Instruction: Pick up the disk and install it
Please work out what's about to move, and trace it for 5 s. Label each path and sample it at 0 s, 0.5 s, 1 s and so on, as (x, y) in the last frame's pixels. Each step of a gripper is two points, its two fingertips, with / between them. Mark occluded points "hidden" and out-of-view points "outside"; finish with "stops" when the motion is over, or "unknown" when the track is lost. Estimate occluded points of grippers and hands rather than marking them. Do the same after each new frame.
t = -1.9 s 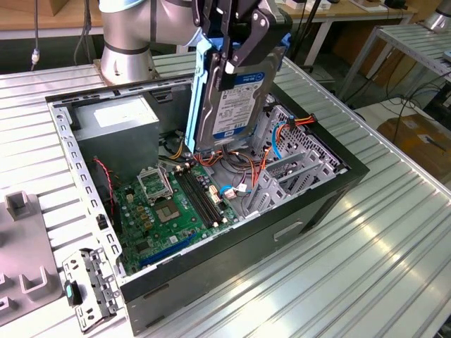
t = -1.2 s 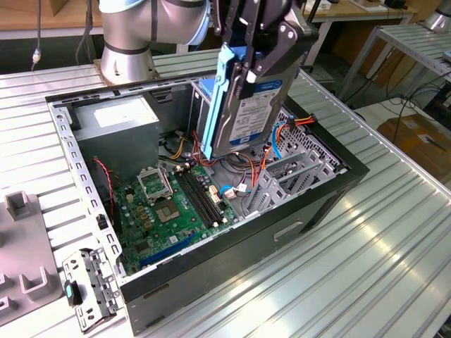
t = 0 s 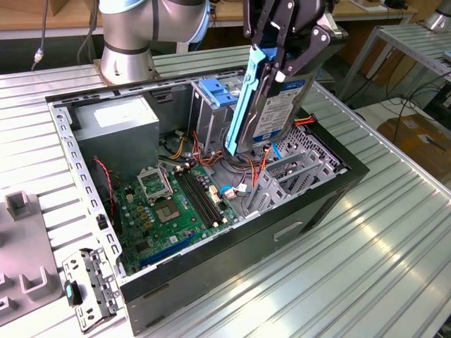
hard disk in blue caddy: (274, 98) (282, 106) (289, 111) (300, 110) (309, 108) (312, 108) (313, 110) (313, 113) (314, 116) (315, 118) (314, 121)
gripper: (259, 81)/(272, 93) (270, 91)/(284, 104) (279, 92)/(293, 106) (294, 91)/(307, 103) (302, 90)/(315, 102) (303, 90)/(317, 102) (304, 90)/(317, 102) (304, 91)/(317, 103) (306, 94)/(320, 106) (306, 101)/(320, 113) (307, 105)/(320, 117)

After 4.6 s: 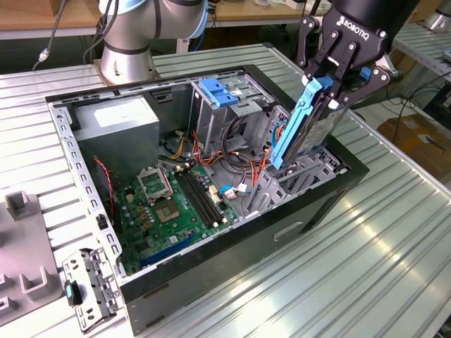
hard disk in blue caddy: (315, 119) (314, 122) (313, 124) (312, 127) (312, 127) (311, 127) (311, 127) (310, 128) (310, 130) (309, 132) (309, 133)
gripper: (307, 102)/(320, 114) (306, 106)/(320, 118) (305, 109)/(318, 121) (304, 110)/(318, 122) (304, 111)/(318, 123) (304, 112)/(317, 124) (303, 111)/(316, 124) (302, 111)/(315, 123) (302, 112)/(315, 124) (302, 115)/(315, 127) (301, 116)/(314, 128)

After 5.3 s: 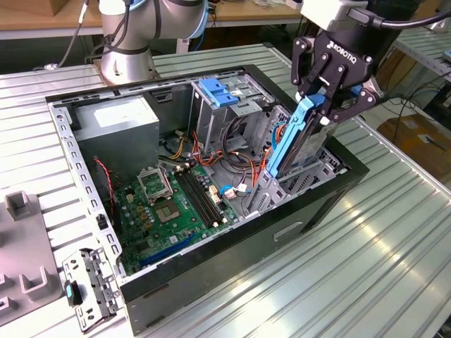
hard disk in blue caddy: (309, 134) (308, 136) (307, 137) (307, 137) (306, 139) (305, 141) (303, 144) (282, 181) stops
gripper: (301, 117)/(314, 129) (300, 119)/(313, 131) (300, 120)/(312, 132) (300, 120)/(312, 132) (299, 121)/(311, 133) (299, 122)/(311, 134) (299, 122)/(311, 134) (294, 123)/(312, 141) (291, 128)/(309, 146) (293, 139)/(300, 147) (293, 149)/(293, 150)

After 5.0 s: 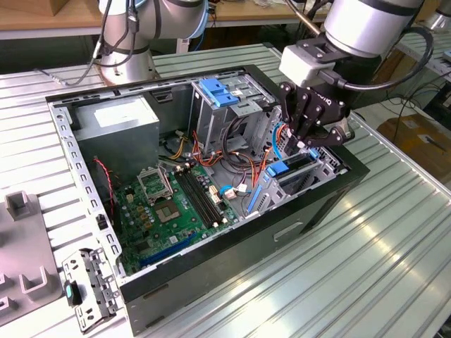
gripper: (293, 149)/(293, 150) (290, 154)/(290, 154) (290, 154)/(290, 154) (290, 154)/(290, 155) (291, 154)/(291, 154) (295, 152)/(296, 152) (303, 149)/(303, 149) (311, 146)/(311, 146) (318, 143)/(318, 143) stops

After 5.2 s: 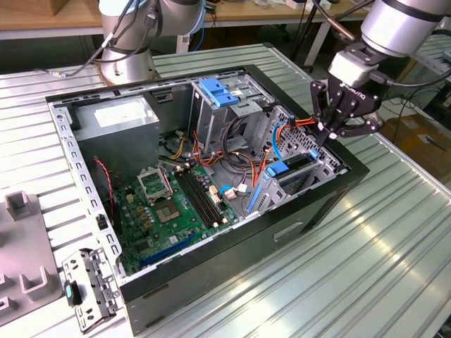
gripper: (322, 141)/(322, 141) (322, 138)/(322, 138) (323, 136)/(323, 136) (324, 135)/(324, 135) (326, 131)/(326, 131) (327, 127)/(327, 127) (327, 127)/(327, 127) (327, 125)/(327, 125) (324, 120)/(324, 120) (322, 117)/(322, 117) (321, 115)/(322, 115)

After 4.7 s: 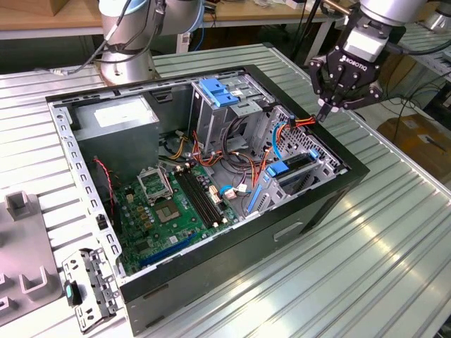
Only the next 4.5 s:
gripper: (322, 116)/(322, 116) (321, 113)/(321, 113) (320, 111)/(320, 111) (320, 109)/(320, 109) (320, 109)/(320, 109) (316, 109)/(323, 111) (314, 110)/(324, 113) (312, 112)/(323, 115) (311, 115)/(322, 117) (311, 117)/(321, 118)

